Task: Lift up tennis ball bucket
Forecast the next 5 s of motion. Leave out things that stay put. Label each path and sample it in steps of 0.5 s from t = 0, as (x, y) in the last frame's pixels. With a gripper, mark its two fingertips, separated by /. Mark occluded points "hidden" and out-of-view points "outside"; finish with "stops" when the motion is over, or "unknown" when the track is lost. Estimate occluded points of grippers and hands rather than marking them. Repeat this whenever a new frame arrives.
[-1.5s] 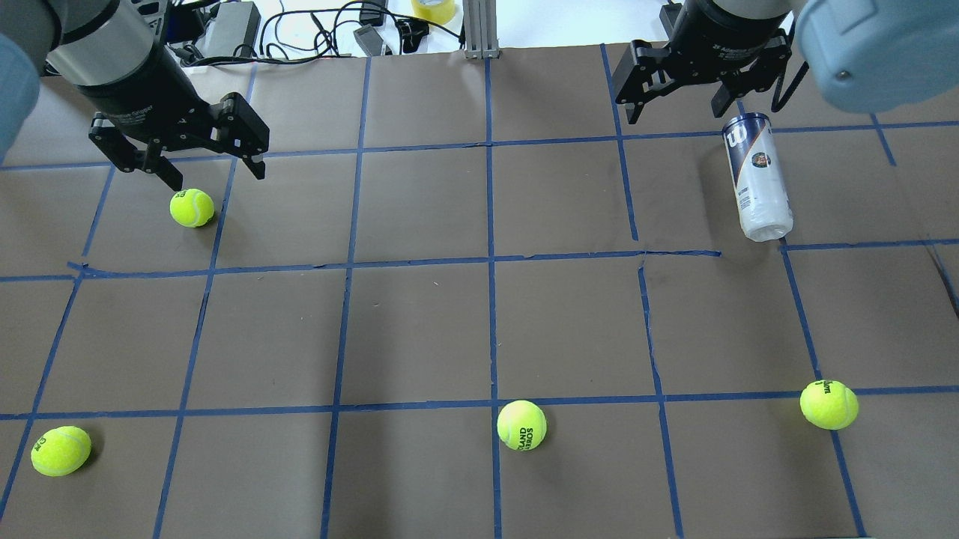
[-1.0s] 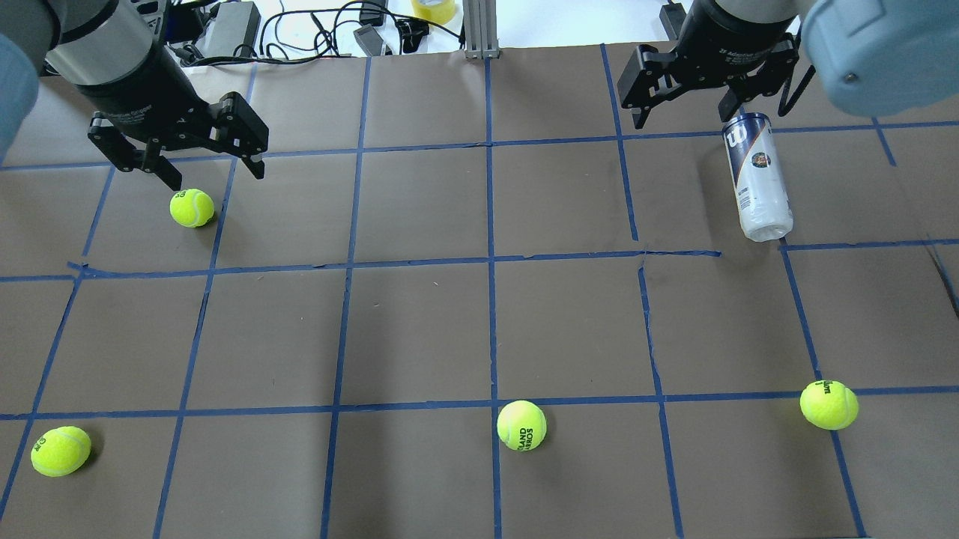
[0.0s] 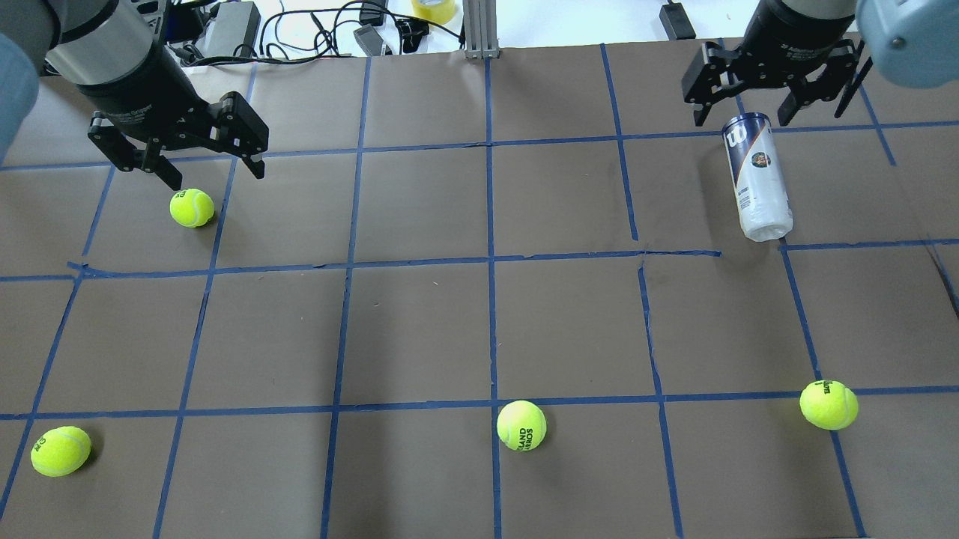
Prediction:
white and blue tennis ball can: (757, 177) (757, 177) (757, 177) (757, 177) (757, 177) (757, 177) (757, 177) (757, 177) (756, 175) (754, 171) (707, 154)
robot's right gripper: (705, 120)/(782, 120) (747, 124)/(813, 127) (755, 143)/(812, 147) (742, 149)/(795, 155) (733, 164)/(785, 167) (729, 174)/(779, 175) (727, 178)/(777, 179) (726, 180)/(775, 181) (728, 180)/(772, 181) (727, 176)/(767, 176) (679, 151)/(721, 145)

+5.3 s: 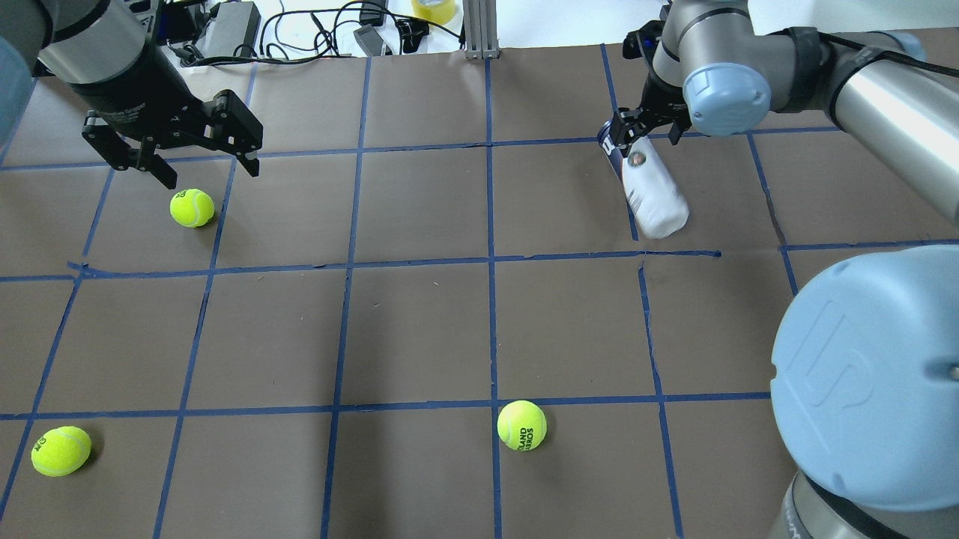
white and blue tennis ball can: (644, 178) (592, 200) (574, 205) (559, 210) (545, 216) (545, 216) (542, 214) (535, 208) (511, 205) (459, 214) (433, 226)
robot's left gripper: (177, 182)/(253, 170) (139, 166)/(214, 155) (129, 166)/(204, 155) (130, 167)/(204, 156) (133, 167)/(206, 156) (133, 169)/(207, 158) (131, 168)/(205, 157) (132, 167)/(206, 156) (133, 167)/(206, 155) (131, 163)/(205, 152) (121, 157)/(195, 145)
robot's right gripper: (625, 152)/(669, 141) (576, 166)/(611, 154) (553, 188)/(598, 173) (536, 207)/(580, 193) (519, 215)/(563, 200) (517, 219)/(561, 204) (520, 222)/(560, 207) (524, 219)/(553, 208) (494, 210)/(516, 198) (446, 225)/(460, 205) (426, 244)/(431, 219)

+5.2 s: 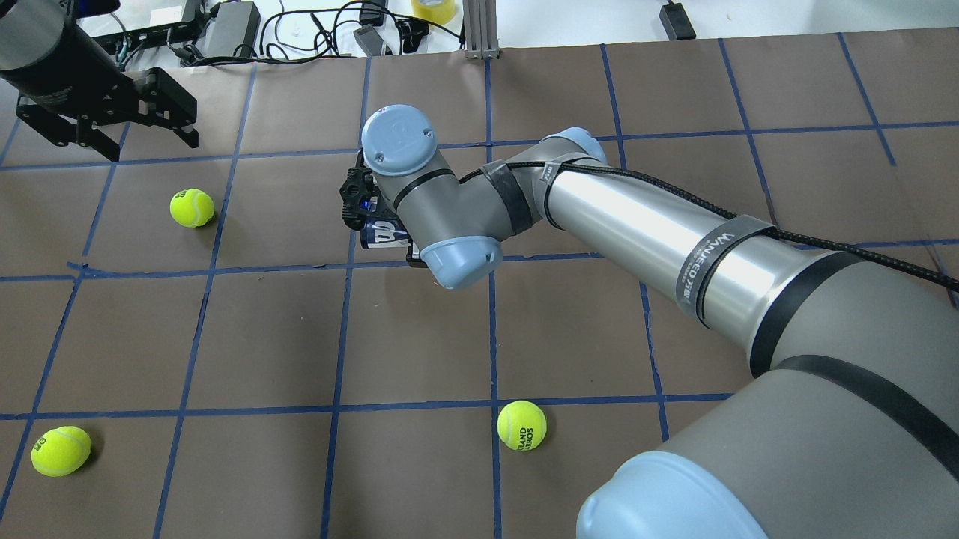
robot's left gripper: (120, 155)/(193, 142) (119, 154)/(192, 141) (120, 155)/(193, 142) (120, 155)/(193, 142) (125, 159)/(197, 146) (161, 168)/(227, 152) (234, 185)/(286, 166) (285, 195)/(328, 173) (321, 222)/(359, 199) (346, 239)/(383, 218) (355, 244)/(393, 224)
robot's right gripper: (425, 247)/(427, 226) (425, 254)/(425, 233) (423, 263)/(423, 218) (420, 260)/(420, 209) (417, 238)/(420, 184) (477, 197)/(494, 143) (545, 158)/(586, 110) (594, 150)/(661, 120) (633, 159)/(714, 148) (652, 161)/(735, 149) (654, 162)/(738, 149)

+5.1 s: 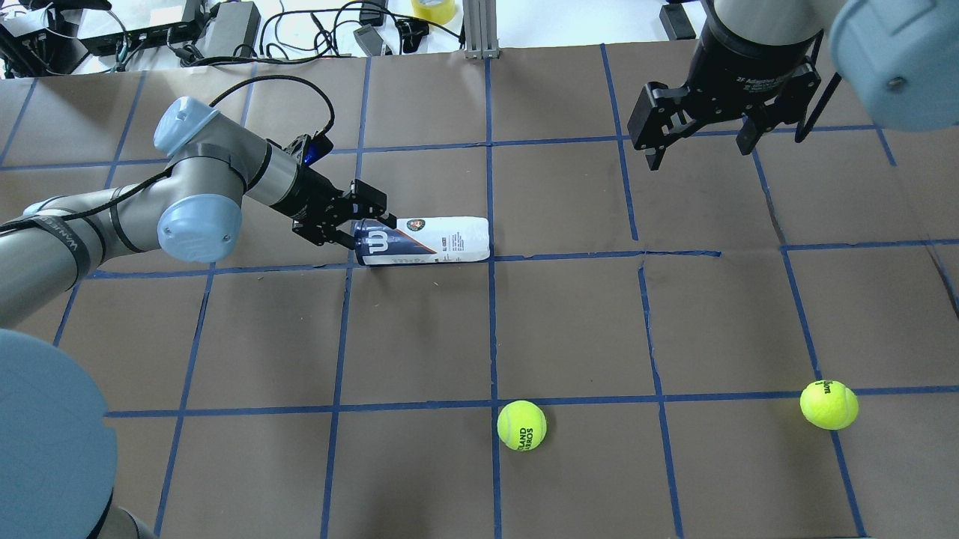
white and blue tennis ball can: (423, 241) (423, 241) (426, 236) (410, 208) (373, 184) (347, 171) (354, 163) (369, 166) stops
robot's left gripper: (356, 244)/(393, 224) (364, 243)/(395, 226) (378, 235)/(385, 231) (374, 198)/(374, 198) (352, 162)/(352, 162) (345, 138)/(345, 138) (366, 139)/(366, 139) (385, 150)/(385, 150) (361, 139)/(406, 134) (339, 110)/(402, 102) (266, 99)/(334, 90)

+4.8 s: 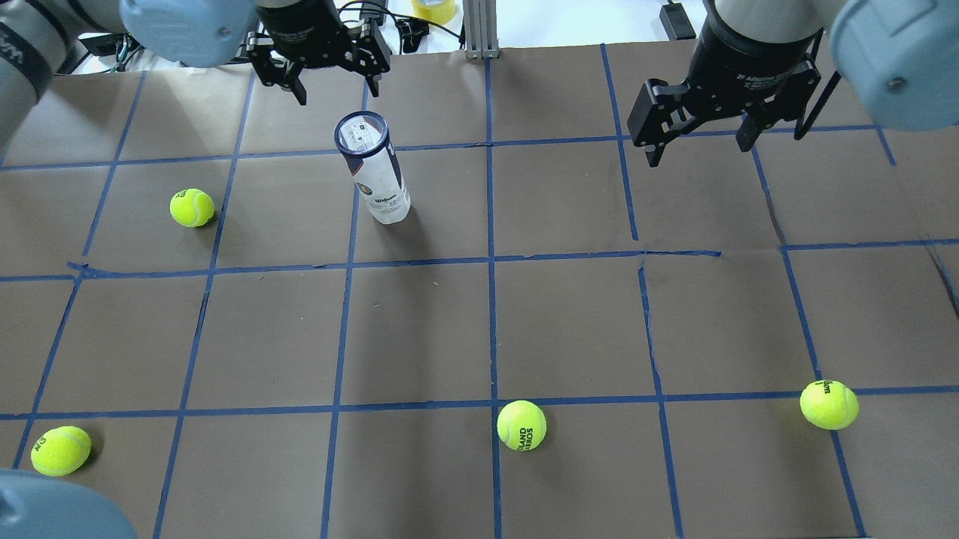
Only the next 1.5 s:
robot's left gripper: (308, 101)/(374, 92) (218, 102)/(289, 92) (187, 130)/(260, 118) (184, 143)/(258, 133)
robot's right gripper: (654, 159)/(737, 146) (655, 153)/(740, 140) (668, 120)/(757, 108) (675, 73)/(761, 67)

